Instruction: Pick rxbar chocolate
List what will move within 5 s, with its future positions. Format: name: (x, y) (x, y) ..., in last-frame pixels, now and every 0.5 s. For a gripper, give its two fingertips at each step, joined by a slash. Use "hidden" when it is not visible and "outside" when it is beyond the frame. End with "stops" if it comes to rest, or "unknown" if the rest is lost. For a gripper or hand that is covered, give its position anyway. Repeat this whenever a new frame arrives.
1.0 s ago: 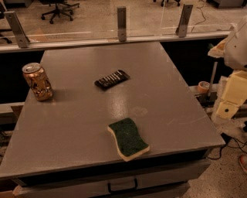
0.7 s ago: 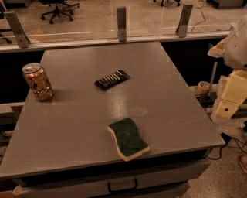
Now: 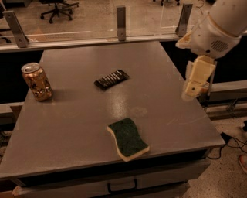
black chocolate rxbar: (112, 80) (112, 80) (112, 80) (112, 80) (112, 80) (112, 80) (112, 80) (113, 79) (113, 78) (114, 75) (115, 67)
robot gripper: (186, 99)/(176, 45) (172, 96)/(162, 46) (157, 93)/(148, 47) (142, 90)/(134, 47) (127, 86)/(122, 47) (118, 87)/(115, 51) (112, 88)/(113, 62) (110, 86)/(111, 66) (110, 82)/(110, 69) (110, 79)/(110, 68) (111, 72)/(112, 61)

